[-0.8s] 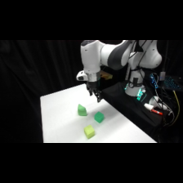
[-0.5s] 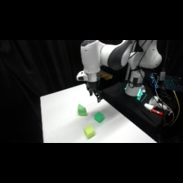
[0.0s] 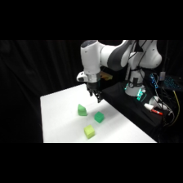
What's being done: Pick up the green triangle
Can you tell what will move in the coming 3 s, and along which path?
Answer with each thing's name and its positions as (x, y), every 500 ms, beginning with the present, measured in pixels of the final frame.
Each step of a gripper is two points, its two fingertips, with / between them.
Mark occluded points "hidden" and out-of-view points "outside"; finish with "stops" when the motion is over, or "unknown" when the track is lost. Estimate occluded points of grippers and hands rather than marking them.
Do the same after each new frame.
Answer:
robot gripper: (91, 96)/(99, 103) (86, 94)/(93, 101) (84, 97)/(89, 104) (82, 101)/(85, 108) (81, 105)/(83, 112) (83, 108)/(85, 113) (82, 108)/(84, 112)

